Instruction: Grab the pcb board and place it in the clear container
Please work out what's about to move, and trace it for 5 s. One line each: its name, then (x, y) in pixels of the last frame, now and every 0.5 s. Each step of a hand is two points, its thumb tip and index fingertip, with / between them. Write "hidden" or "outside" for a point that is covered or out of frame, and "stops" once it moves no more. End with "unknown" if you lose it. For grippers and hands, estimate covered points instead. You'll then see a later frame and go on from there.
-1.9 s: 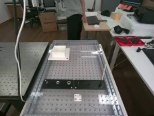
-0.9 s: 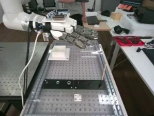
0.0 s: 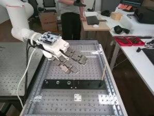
white and grey robot hand: (76, 57)/(85, 61) (74, 64)/(79, 69) (73, 65)/(75, 70) (75, 71)/(76, 77) (77, 75)/(77, 82) (78, 75)/(78, 81) (78, 74)/(77, 81) (80, 73)/(79, 79) (80, 75)/(80, 81) (79, 78)/(79, 83) (78, 79)/(77, 84)
human hand in black glove on the left: (83, 5)/(86, 6) (83, 8)/(86, 9) (85, 9)/(87, 11) (86, 11)/(87, 13) (86, 12)/(87, 14) (87, 11)/(88, 14) (87, 11)/(88, 14) (87, 12)/(88, 15) (87, 14)/(88, 16) stops

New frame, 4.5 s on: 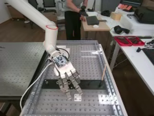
white and grey robot hand: (79, 78)/(79, 83) (78, 79)/(77, 84) (79, 80)/(78, 85) (79, 81)/(79, 86) (79, 81)/(79, 85) (79, 82)/(79, 85) (79, 82)/(80, 85) (79, 81)/(80, 84) (80, 79)/(80, 82) (80, 76)/(80, 78) (81, 61)/(82, 63)
human hand in black glove on the left: (87, 14)/(88, 16) (87, 14)/(88, 17) (87, 15)/(88, 17) (87, 15)/(88, 17) (87, 15)/(88, 17) (88, 16)/(89, 17) (88, 16)/(89, 17) (88, 16)/(89, 17) (88, 14)/(89, 15) (88, 12)/(89, 13) (88, 8)/(89, 8)

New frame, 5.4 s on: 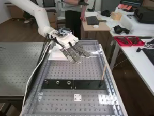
white and grey robot hand: (81, 48)/(83, 48) (85, 35)/(89, 36) (87, 38)/(91, 39) (85, 44)/(93, 44) (82, 36)/(91, 36) (76, 33)/(87, 33) (73, 31)/(85, 30) (72, 30)/(84, 29) (73, 30)/(85, 29) stops
human hand in black glove on the left: (87, 4)/(88, 4) (87, 4)/(89, 4) (88, 6)/(90, 6) (87, 6)/(90, 6) (84, 1)/(87, 1) outside outside outside outside outside outside
bare human hand on the right: (80, 19)/(83, 21) (80, 19)/(83, 21) (80, 19)/(83, 21) (80, 19)/(83, 21) (85, 18)/(89, 19) (87, 20)/(91, 21) (87, 20)/(91, 21) (87, 20)/(91, 21) (87, 20)/(91, 20) (84, 20)/(88, 21) (82, 19)/(84, 21)

